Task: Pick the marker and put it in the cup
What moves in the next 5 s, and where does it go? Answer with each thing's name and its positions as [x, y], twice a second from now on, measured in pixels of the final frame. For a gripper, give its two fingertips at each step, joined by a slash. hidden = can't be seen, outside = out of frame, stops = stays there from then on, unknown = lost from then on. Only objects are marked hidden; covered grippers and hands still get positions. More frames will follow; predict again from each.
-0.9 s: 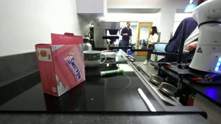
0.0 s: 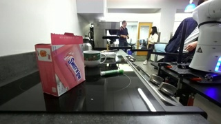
green and white marker: [112, 72] [112, 72] [112, 72] [112, 72] [112, 72] [112, 72] [112, 72] [112, 72] [110, 71] [102, 59] [99, 49]
gripper: outside [127, 8]/[135, 2] [112, 30]/[119, 29] [100, 46]/[106, 48] [94, 61]/[98, 65] [96, 67]/[101, 73] [101, 70]/[105, 75] [104, 73]/[106, 76] [103, 73]/[105, 74] [91, 59]/[93, 59] [92, 45]/[95, 45]

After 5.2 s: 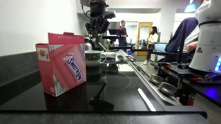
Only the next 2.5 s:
green and white marker: [100, 45] [97, 43] [98, 43] [94, 46] [93, 51] [92, 54]
gripper: [94, 42]/[97, 42] [93, 39]/[97, 39] [96, 37]/[100, 38] [92, 42]/[96, 42] [88, 43]/[93, 43] [83, 39]/[96, 38]

